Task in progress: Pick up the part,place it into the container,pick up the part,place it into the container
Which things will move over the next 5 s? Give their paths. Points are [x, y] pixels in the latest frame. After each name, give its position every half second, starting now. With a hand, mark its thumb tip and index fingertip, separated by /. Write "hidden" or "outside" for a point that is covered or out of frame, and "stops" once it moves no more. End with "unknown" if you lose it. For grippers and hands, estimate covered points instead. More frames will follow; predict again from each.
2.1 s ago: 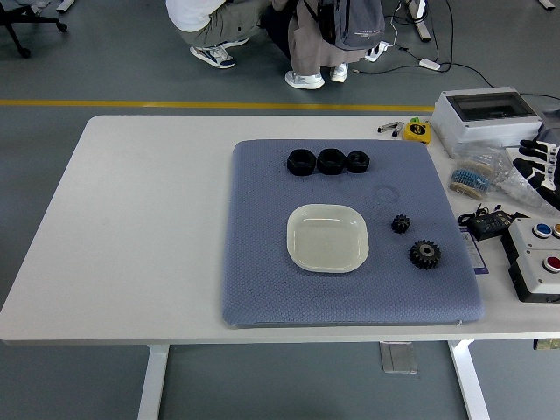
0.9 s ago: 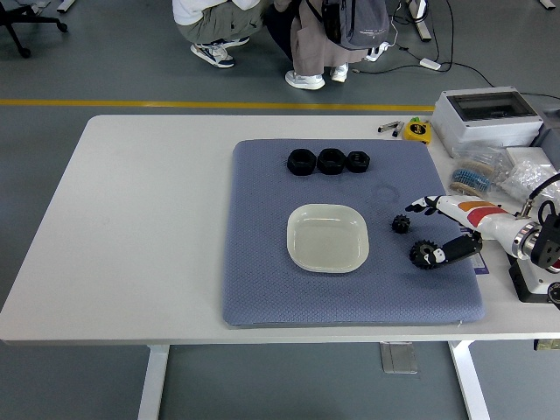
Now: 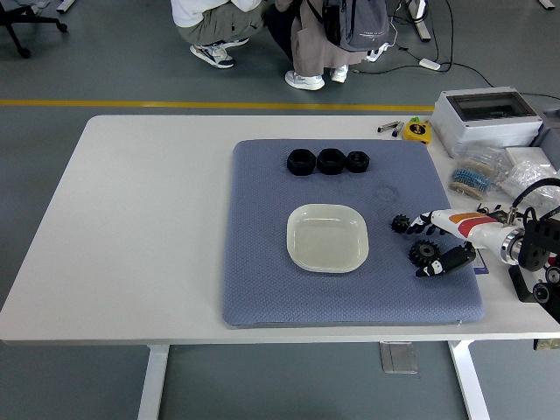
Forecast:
large black gear: [425, 254] [426, 254] [425, 253] [412, 243] [378, 220] [343, 229] [333, 242] stops
white and black robot hand: [416, 274]/[407, 232] [419, 277]/[417, 241] [418, 268]/[419, 240] [405, 257]/[406, 230] [372, 235]/[370, 207] [338, 245]/[333, 215] [331, 255]/[325, 222] [352, 236]/[341, 187] [387, 232]/[385, 190] [390, 237]/[396, 206] [393, 237]/[401, 216]

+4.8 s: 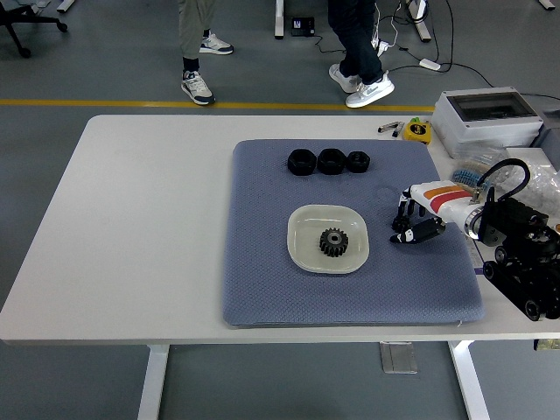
small black gear: [401, 224] [401, 224] [401, 224] [401, 224] [397, 220] [380, 204] [341, 212] [325, 226] [332, 231] [339, 232] [337, 233]
white and black robot hand: [390, 239]/[399, 215] [396, 235]/[405, 216] [395, 235]/[403, 216] [396, 233]/[403, 217] [393, 229]/[399, 213] [375, 212]/[382, 196] [337, 223]/[341, 204] [326, 239]/[323, 218] [337, 243]/[331, 223] [340, 244]/[336, 224] [332, 244]/[328, 224]

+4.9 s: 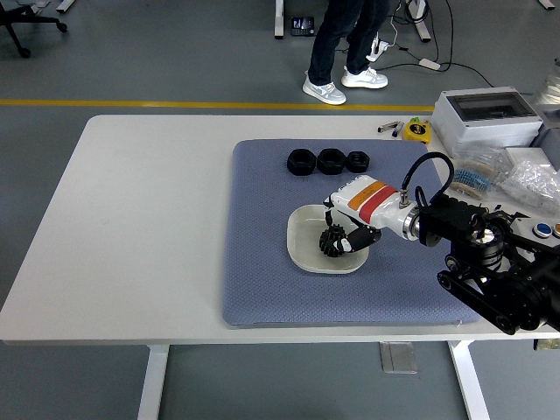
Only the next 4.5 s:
white and black robot hand: [333, 244]/[329, 225] [332, 244]/[326, 222] [317, 230]/[318, 207] [319, 207]/[325, 185] [318, 192]/[328, 175] [342, 162]/[349, 149] [431, 147]/[407, 139] [453, 148]/[425, 141] [471, 148]/[440, 143] [472, 147]/[437, 143]

